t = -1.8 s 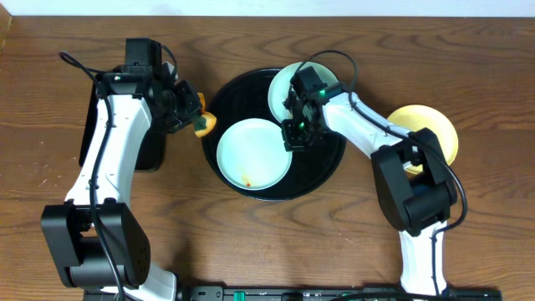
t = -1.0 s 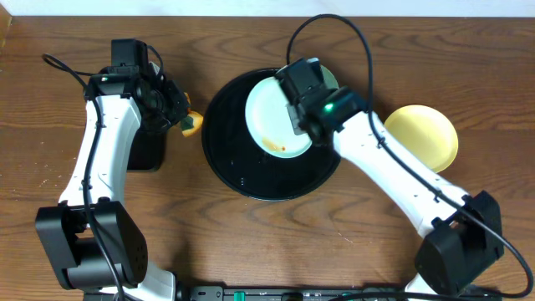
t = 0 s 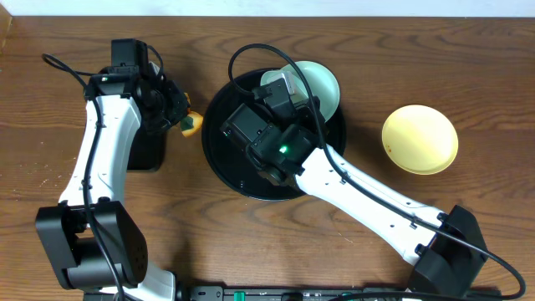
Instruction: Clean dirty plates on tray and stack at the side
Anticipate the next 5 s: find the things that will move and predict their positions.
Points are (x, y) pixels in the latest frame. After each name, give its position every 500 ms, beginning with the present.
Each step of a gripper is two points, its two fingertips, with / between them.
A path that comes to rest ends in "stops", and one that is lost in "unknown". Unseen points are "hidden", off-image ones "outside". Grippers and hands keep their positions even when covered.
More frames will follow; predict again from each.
light green plate: (274, 109) (264, 137) (256, 151) (257, 153) (260, 153) (259, 153) (259, 153) (259, 154) (268, 142) (283, 123) (295, 116)
orange and green sponge: (189, 118) (196, 125) (215, 142) (235, 162) (253, 171) (254, 164) (239, 150) (220, 137) (210, 133) (206, 134) (204, 135)
robot's left gripper: (183, 114)/(184, 113) (184, 122)/(186, 121) (217, 139)/(219, 138) (229, 159)/(230, 158) (244, 167)/(245, 166) (240, 173)/(241, 172) (227, 152)/(228, 151) (215, 142)/(217, 141) (204, 123)/(206, 122) (191, 123)/(193, 122) (193, 123)/(194, 122)
robot's right gripper: (316, 100)/(316, 100) (291, 122)/(291, 122) (290, 147)/(290, 147) (295, 150)/(295, 150) (295, 149)/(295, 149) (296, 149)/(296, 149) (296, 150)/(296, 150) (296, 149)/(296, 149) (299, 129)/(299, 129) (316, 93)/(316, 93) (302, 92)/(302, 92)

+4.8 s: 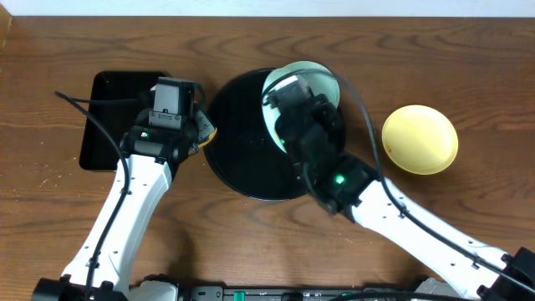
light green plate: (293, 112) (300, 122) (329, 138) (357, 177) (373, 198) (375, 201) (379, 201) (381, 201) (382, 201) (380, 202) (371, 203)
robot's right gripper: (306, 90)/(306, 90) (304, 94)/(304, 94) (342, 103)/(342, 103) (398, 107)/(399, 107) (370, 157)/(388, 161) (377, 179)/(399, 184) (392, 195)/(412, 202) (391, 194)/(409, 198) (403, 190)/(424, 195) (401, 200)/(424, 207) (407, 204)/(413, 206)

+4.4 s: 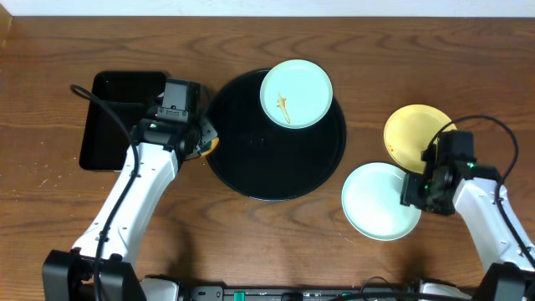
light green plate: (381, 201) (373, 202) (364, 203) (364, 194) (385, 173) (406, 152) (423, 139) stops
robot's right gripper: (403, 197)/(425, 203) (402, 203)/(417, 208) (403, 204)/(403, 204) (406, 193)/(406, 193) (443, 164)/(443, 164) (451, 158)/(451, 158) (461, 151)/(461, 151) (452, 134)/(472, 148) (409, 85)/(431, 93) (330, 80)/(347, 83) (319, 96)/(333, 100)

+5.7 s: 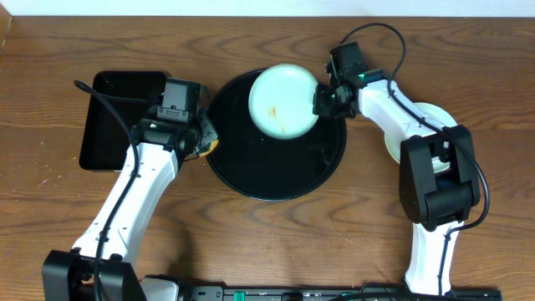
light green plate: (285, 101) (279, 122) (272, 126) (266, 126) stops
orange and green sponge: (206, 144) (206, 144) (207, 144) (211, 144) (231, 144) (247, 137) (258, 138) (269, 142) hidden (270, 145) (258, 134)
robot's left gripper: (195, 134)/(197, 133) (195, 134)/(197, 133) (195, 134)/(197, 133) (196, 134)/(197, 133) (217, 135)/(218, 134) (243, 125)/(244, 125) (252, 132)/(253, 132) (269, 135)/(270, 135) (236, 128)/(238, 128) (274, 140)/(275, 139) (237, 125)/(239, 124)
robot's right gripper: (319, 109)/(319, 109) (307, 126)/(318, 126) (302, 118)/(313, 118) (297, 121)/(297, 121) stops

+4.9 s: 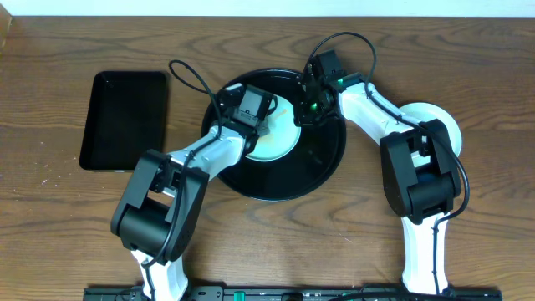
light green plate: (264, 127) (264, 127) (264, 127) (264, 127) (265, 127) (270, 119) (280, 102) (290, 95) (299, 89) (293, 119) (302, 121)
orange and green sponge: (257, 131) (260, 147) (270, 136) (254, 130) (245, 126) hidden hidden hidden (188, 131) stops
robot's left gripper: (243, 121)/(244, 121) (256, 142)/(258, 142) (262, 125)/(264, 125) (240, 135)/(242, 135) (223, 116)/(225, 115) (193, 116)/(195, 115) (166, 116)/(167, 115) (176, 120)/(178, 119) stops
robot's right gripper: (297, 121)/(297, 121) (297, 121)/(297, 121) (297, 121)/(297, 121) (297, 121)/(297, 121) (297, 121)/(297, 121) (305, 100)/(305, 100) (314, 84)/(314, 84) (317, 79)/(317, 79) (322, 74)/(322, 74) (315, 98)/(315, 98) (334, 97)/(334, 97)

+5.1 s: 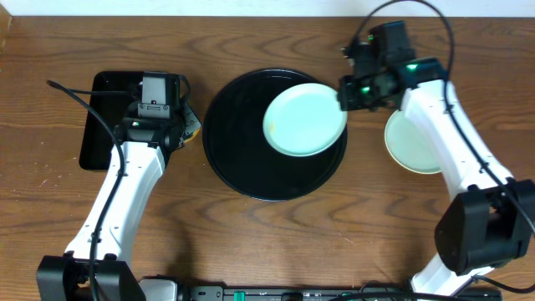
light green plate: (305, 120) (387, 110) (425, 137) stops
orange and green sponge: (188, 131) (188, 131) (188, 131) (167, 131) (153, 138) (138, 144) (132, 146) stops
robot's left gripper: (177, 120)/(178, 119) (177, 120)/(178, 119) (177, 120)/(178, 119) (153, 121)/(154, 120) (116, 134)/(139, 117) (124, 102)/(149, 85) stops
robot's right gripper: (344, 97)/(344, 97) (435, 105)/(435, 105) (467, 144)/(467, 144) (450, 116)/(473, 127) (407, 97)/(442, 105) (415, 93)/(453, 100) (437, 96)/(488, 104) (440, 108)/(497, 114) (401, 144)/(450, 143) (386, 171)/(431, 170) (387, 172)/(432, 170)

